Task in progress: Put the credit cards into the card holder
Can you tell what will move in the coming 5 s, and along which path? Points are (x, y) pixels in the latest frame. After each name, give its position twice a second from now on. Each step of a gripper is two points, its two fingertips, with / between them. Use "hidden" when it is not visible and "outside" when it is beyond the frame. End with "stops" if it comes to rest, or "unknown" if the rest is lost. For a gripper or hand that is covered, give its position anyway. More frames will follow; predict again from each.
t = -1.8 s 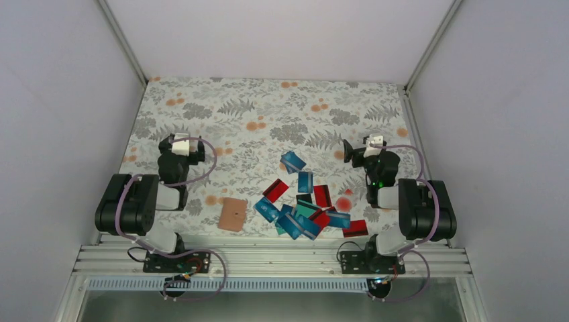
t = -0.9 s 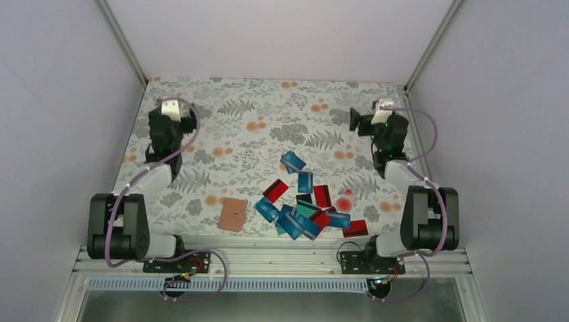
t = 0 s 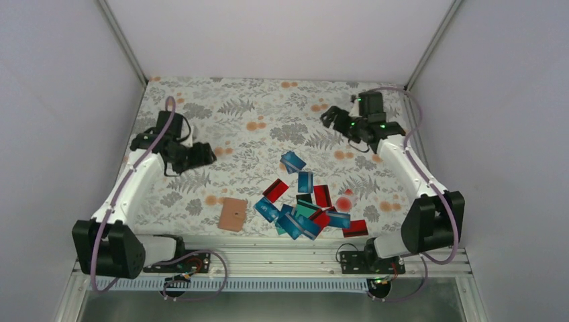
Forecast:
brown leather card holder: (233, 214) (233, 214) (233, 214) (236, 192) (238, 171) (238, 170) (245, 154) (252, 138) (262, 120) (271, 113) (274, 111)
robot's left gripper: (195, 165)/(215, 159) (210, 213)/(228, 210) (220, 211)/(231, 210) (227, 190)/(232, 189) (222, 171)/(237, 167) (225, 176)/(232, 174) (232, 173)/(233, 173) (244, 145)/(245, 145) (256, 121)/(257, 121) (266, 117)/(267, 117) (268, 114)/(268, 114)
robot's right gripper: (323, 116)/(344, 128) (302, 148)/(325, 155) (302, 150)/(325, 157) (298, 142)/(322, 149) (288, 133)/(310, 139) (287, 131)/(310, 137) (287, 131)/(310, 137) (272, 125)/(296, 127) (267, 117)/(290, 120) (270, 118)/(289, 120) (275, 112)/(292, 115)

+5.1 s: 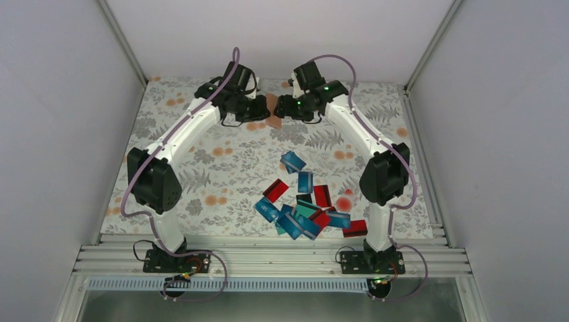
brown leather card holder: (274, 110) (274, 110) (277, 108) (280, 108) (285, 108) (287, 108) (282, 116) (266, 139) (253, 155) stops
robot's left gripper: (268, 115)/(269, 115) (270, 115)/(271, 115) (271, 112)/(272, 112) (273, 112)/(273, 112) (279, 111)/(280, 111) (281, 112)/(281, 112) (279, 115)/(280, 115) (253, 146)/(253, 146) (234, 159)/(250, 156) (238, 155)/(256, 154) (238, 158)/(255, 157)
robot's right gripper: (276, 112)/(293, 115) (277, 113)/(294, 116) (321, 139)/(333, 146) (303, 113)/(314, 118) (294, 114)/(301, 118) (298, 113)/(301, 114) (299, 116)/(299, 116) (276, 140)/(276, 141) (260, 146)/(261, 146) stops

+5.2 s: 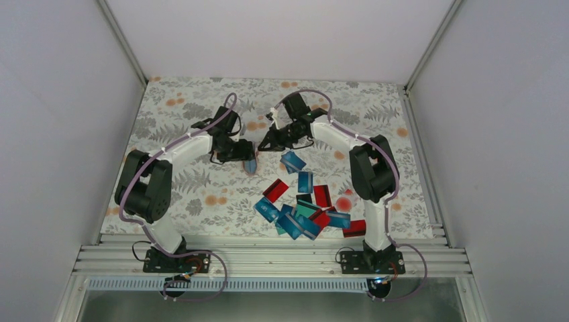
robot's left gripper: (237, 158)/(254, 157) (235, 158)/(249, 158) (231, 160)/(242, 160) (223, 164)/(233, 164) (226, 162)/(240, 161) (232, 157)/(248, 158) (264, 171)/(276, 175) (287, 204)/(295, 209) (291, 211)/(299, 216) (301, 219)/(309, 225) (303, 220)/(311, 225)
robot's right gripper: (259, 149)/(260, 150) (261, 150)/(262, 150) (268, 156)/(269, 156) (274, 164)/(275, 164) (274, 162)/(281, 163) (287, 165)/(300, 165) (302, 199)/(319, 207) (305, 223)/(322, 234) (306, 230)/(322, 241) (309, 234)/(320, 242) (310, 235)/(318, 242)

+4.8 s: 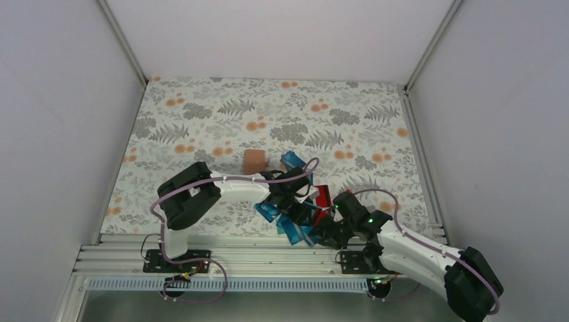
blue credit card: (309, 233) (309, 233) (307, 231) (307, 229) (306, 226) (303, 198) (301, 147) (299, 96) (296, 65) (294, 64) (292, 62)
blue credit card: (292, 231) (292, 231) (291, 230) (290, 229) (289, 227) (287, 220) (286, 217) (284, 214) stops
robot's left gripper: (303, 220)/(310, 225) (303, 221)/(311, 225) (303, 221)/(311, 225) (304, 221)/(311, 225) (300, 217)/(308, 220) (293, 170)/(303, 172) (262, 129)/(275, 125) (272, 93)/(280, 85) (282, 73)/(286, 66) (288, 64)/(288, 61) (288, 63)/(289, 60)
robot's right gripper: (309, 234)/(319, 242) (311, 237)/(317, 242) (313, 236)/(317, 239) (312, 232)/(317, 236) (313, 229)/(314, 230) (316, 199)/(317, 200) (317, 138)/(318, 139) (311, 86)/(312, 87) (309, 72)/(309, 73) (304, 71)/(304, 72) (302, 68)/(302, 69)

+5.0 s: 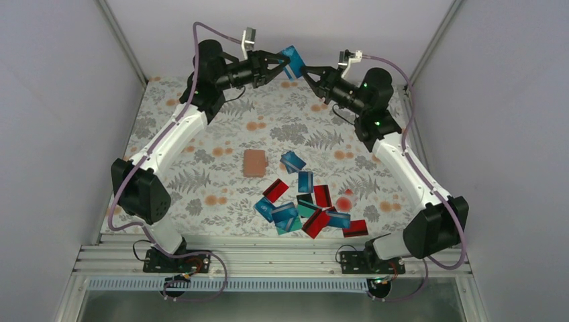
blue credit card: (292, 62) (290, 64) (258, 87) (246, 124) (244, 128) (244, 132) (245, 136) (249, 140) (248, 144) (245, 143) (247, 152)
robot's left gripper: (288, 64)/(289, 61) (288, 64)/(288, 64) (255, 86)/(256, 86) (242, 123)/(243, 123) (241, 127)/(241, 127) (242, 130)/(243, 130) (243, 133)/(244, 133) (247, 137)/(247, 137) (249, 141)/(249, 141) (244, 140)/(245, 140) (246, 148)/(246, 148)
robot's right gripper: (302, 68)/(302, 69) (301, 68)/(301, 70) (282, 95)/(296, 103) (263, 152)/(280, 152) (261, 156)/(272, 155) (266, 161)/(272, 160) (269, 161)/(270, 161) (263, 152)/(264, 152) (260, 148)/(262, 148) (287, 165)/(288, 165) (291, 165)/(292, 165)

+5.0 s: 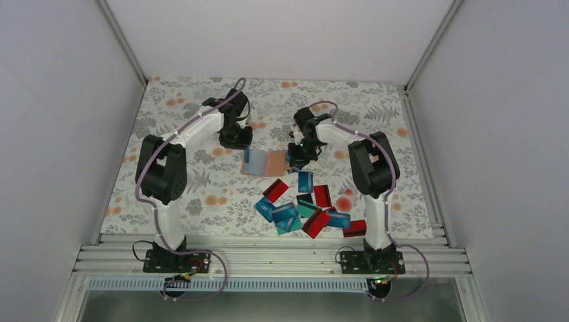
blue credit card: (247, 152) (248, 152) (257, 148) (271, 153) (273, 155) (273, 155) (268, 153) (245, 148) (238, 159) (246, 158) (260, 151)
robot's left gripper: (246, 148)/(246, 148) (247, 150)/(248, 150) (257, 145)/(257, 145) (270, 151)/(271, 151) (272, 153)/(272, 153) (272, 152)/(272, 152) (267, 150)/(267, 150) (243, 145)/(243, 145) (236, 157)/(236, 157) (244, 157)/(244, 157) (257, 148)/(257, 147)
robot's right gripper: (291, 165)/(292, 165) (291, 167)/(293, 167) (291, 167)/(292, 167) (288, 165)/(293, 165) (283, 157)/(294, 159) (279, 161)/(289, 163) stops

